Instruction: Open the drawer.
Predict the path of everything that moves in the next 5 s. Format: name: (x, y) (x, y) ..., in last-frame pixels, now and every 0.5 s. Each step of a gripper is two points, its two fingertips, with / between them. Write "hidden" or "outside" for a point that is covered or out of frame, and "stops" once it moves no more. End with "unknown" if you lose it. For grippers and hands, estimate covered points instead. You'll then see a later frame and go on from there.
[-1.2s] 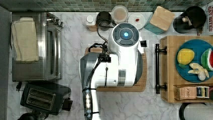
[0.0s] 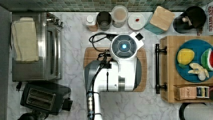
wooden drawer with black handle: (184, 69) (184, 69) (184, 69) (184, 69) (184, 69) (184, 69) (184, 69) (184, 69) (184, 69) (178, 69) (165, 69)
gripper: (129, 56)/(112, 53) (139, 60)/(123, 59) (151, 64)/(135, 64) (164, 62)/(148, 61) (164, 62)/(149, 62) (165, 65)/(150, 65) (163, 66)/(149, 65) (160, 68)/(146, 66) (159, 69)/(146, 68) (157, 70)/(143, 68) (140, 69)/(127, 67)

